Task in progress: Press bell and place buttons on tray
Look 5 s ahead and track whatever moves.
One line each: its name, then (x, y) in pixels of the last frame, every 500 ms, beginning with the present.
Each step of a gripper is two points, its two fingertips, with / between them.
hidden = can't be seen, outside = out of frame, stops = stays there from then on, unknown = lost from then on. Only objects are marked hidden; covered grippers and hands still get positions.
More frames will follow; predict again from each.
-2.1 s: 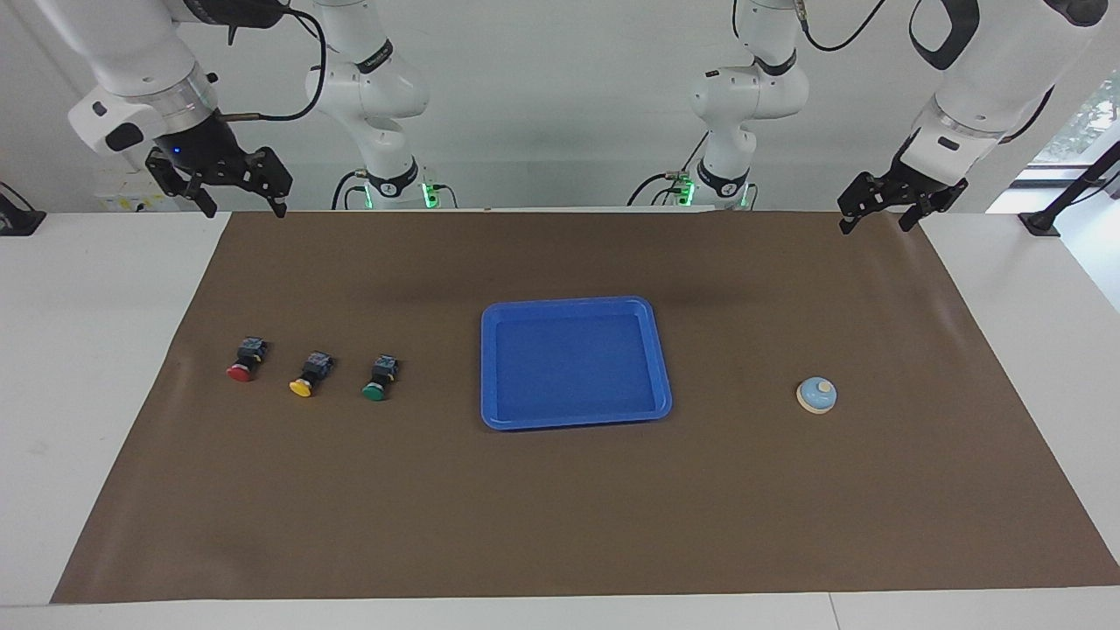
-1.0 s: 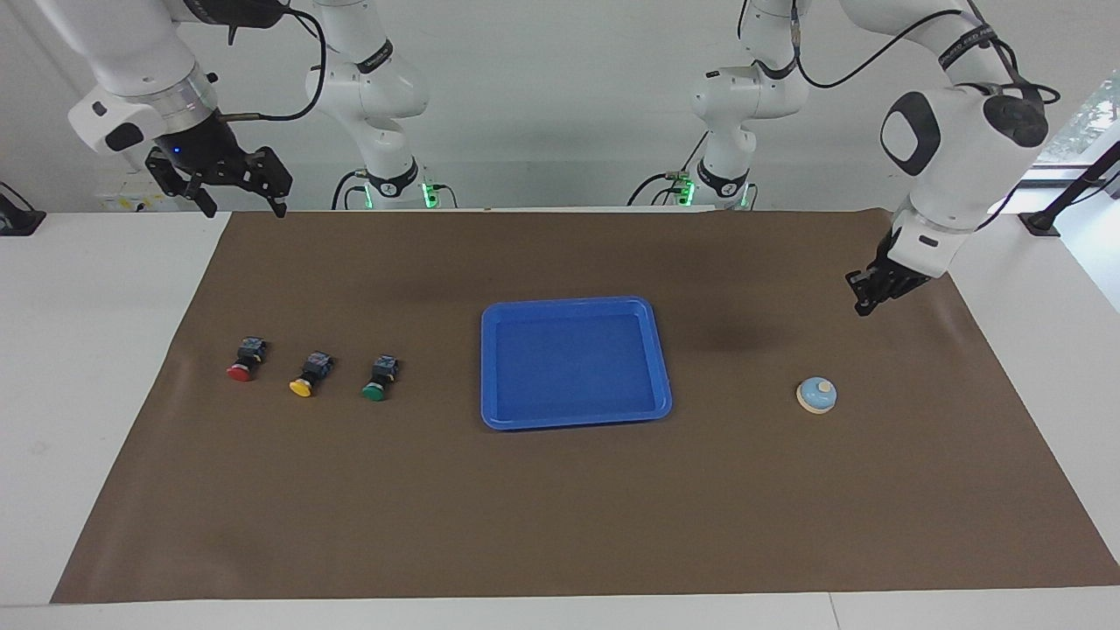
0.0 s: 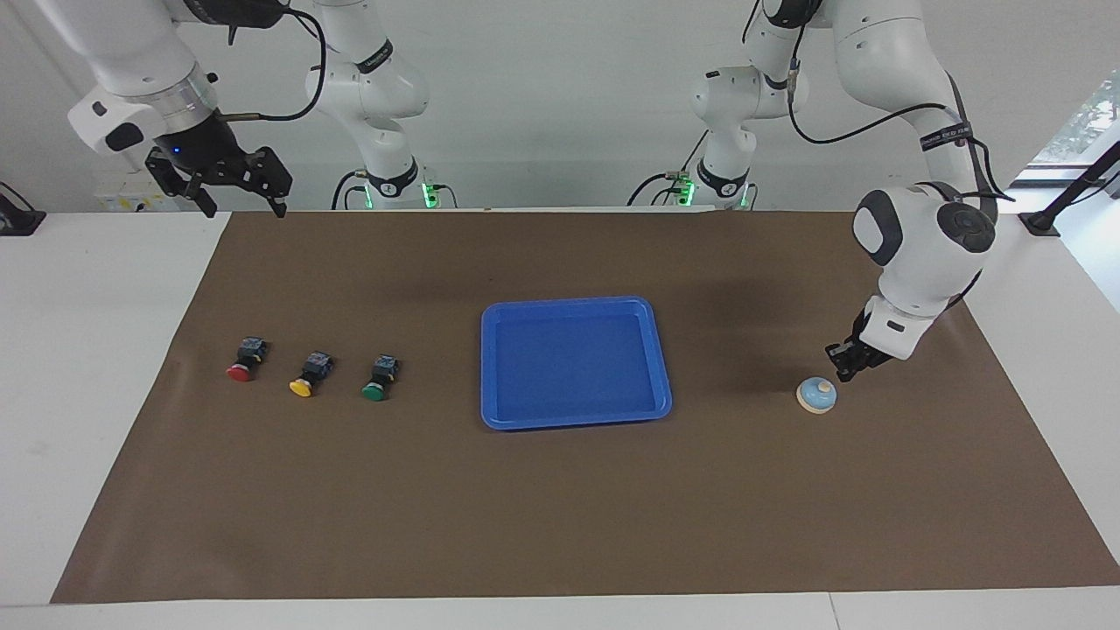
robot's left gripper: (846, 375)/(846, 375) (834, 385)/(834, 385) (829, 391)/(830, 391) (830, 392)/(830, 392) (841, 341)/(868, 336) (858, 263)/(908, 254) (859, 244)/(909, 235) (857, 252)/(910, 245) stops
robot's right gripper: (214, 211)/(279, 211) (214, 211)/(279, 211) (214, 211)/(279, 211) (214, 209)/(279, 210) (230, 224)/(294, 223) (291, 280)/(348, 282) (337, 347)/(387, 350) (350, 360)/(398, 363) (357, 376)/(403, 379) (376, 380)/(395, 381) (387, 373)/(408, 373)

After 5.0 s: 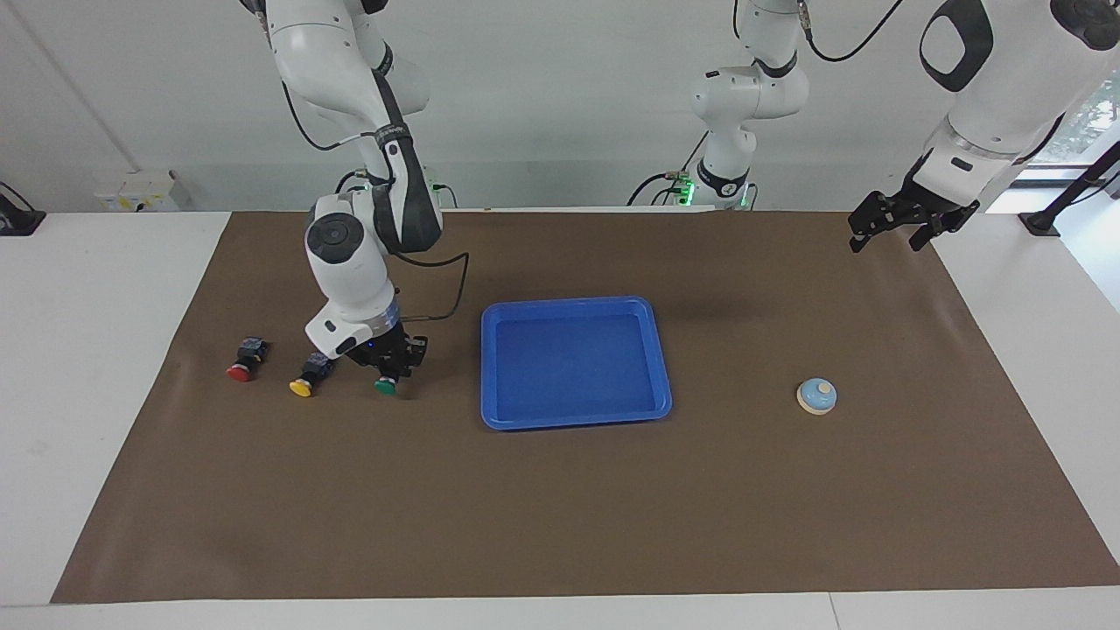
green push button: (389, 371) (464, 350) (512, 348) stops
yellow push button: (310, 374) (310, 374) (310, 374) (310, 374) (310, 374) (310, 374) (310, 374) (310, 374) (310, 374) (311, 372) (342, 356)
robot's right gripper: (386, 373)/(407, 373) (460, 350)/(481, 350) (505, 354)/(525, 353) (513, 355)/(533, 353) (499, 349)/(541, 347) (419, 330)/(471, 332) (319, 333)/(371, 340) (284, 349)/(331, 357) (292, 367)/(337, 374) (306, 373)/(327, 376) (323, 357)/(346, 359)

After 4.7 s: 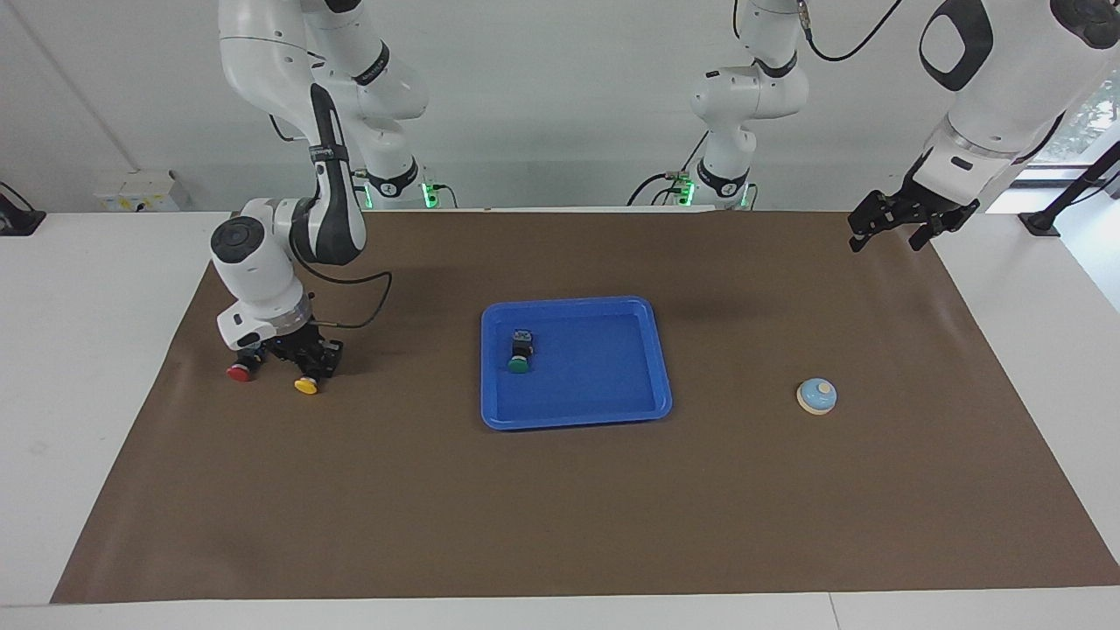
yellow push button: (311, 371) (356, 350) (488, 313) (560, 324) (563, 341) stops
robot's right gripper: (307, 370)/(328, 374) (345, 346)/(369, 349) (487, 308)/(510, 310) (554, 324)/(576, 325) (556, 343)/(576, 344) (542, 337)/(581, 341) (463, 302)/(513, 311) (305, 307)/(359, 318) (213, 334)/(267, 335) (211, 349)/(261, 350) (223, 354)/(265, 355)

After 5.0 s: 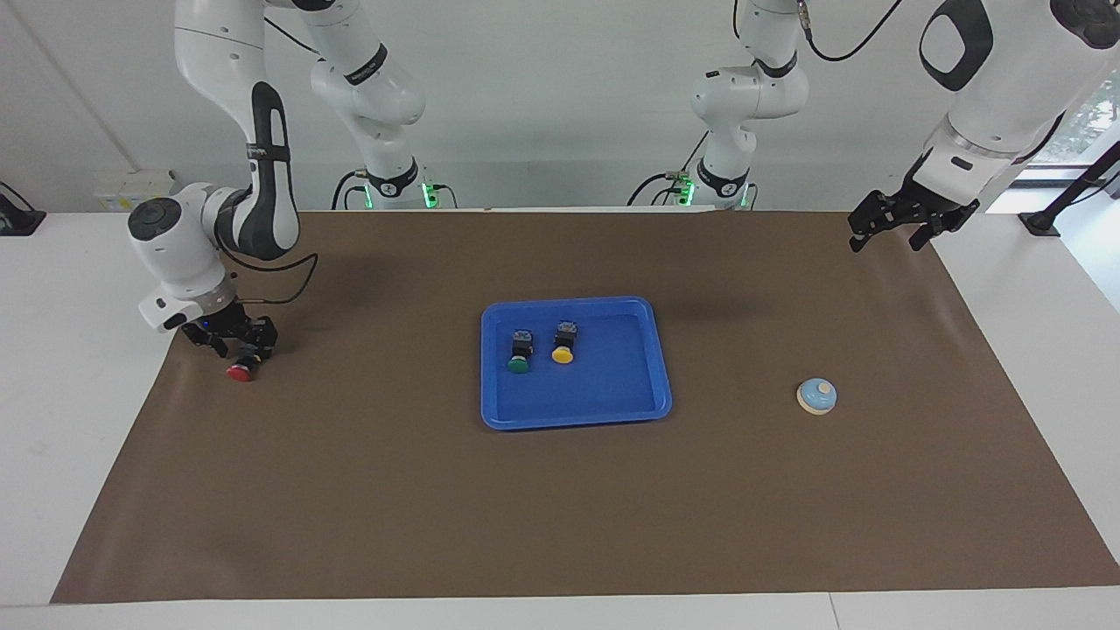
red push button: (247, 359) (252, 361) (281, 361) (395, 344) (523, 310) (586, 314) (610, 341) stops
robot's left gripper: (860, 244)/(916, 242) (860, 244)/(916, 242) (860, 244)/(916, 242) (860, 244)/(916, 242) (860, 244)/(916, 242) (860, 244)/(916, 242) (860, 244)/(916, 242) (860, 244)/(916, 242) (860, 244)/(916, 242) (859, 243)/(914, 241) (864, 264)/(894, 263)
robot's right gripper: (223, 354)/(265, 355) (234, 355)/(256, 355) (260, 356)/(283, 355) (385, 340)/(409, 340) (519, 300)/(543, 298) (580, 303)/(602, 300) (597, 343)/(617, 339) (597, 343)/(620, 340) (584, 335)/(629, 330) (530, 315)/(582, 316) (398, 302)/(457, 303)

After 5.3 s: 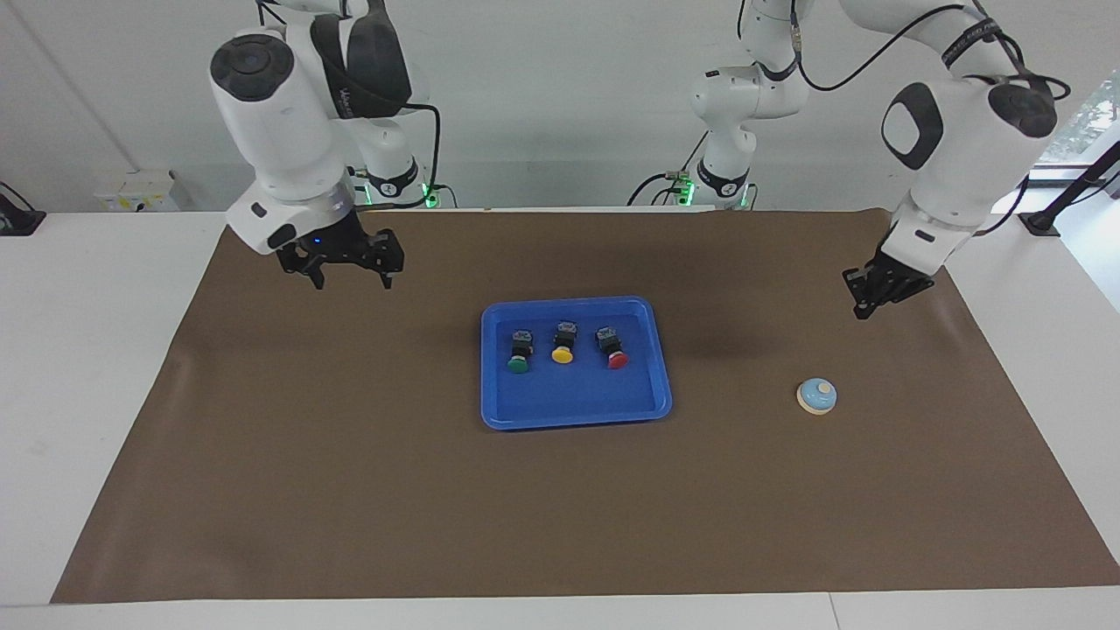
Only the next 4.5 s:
robot's left gripper: (865, 309)/(866, 309) (843, 377)/(843, 377) (838, 377)/(839, 377) (836, 378)/(836, 378) (826, 381)/(826, 381) (833, 372)/(833, 372) (870, 292)/(894, 290) (864, 231)/(918, 227) (846, 231)/(901, 229) (844, 231)/(899, 228)
robot's right gripper: (326, 284)/(388, 284) (256, 246)/(321, 244) (232, 209)/(297, 208) (221, 198)/(286, 198) stops

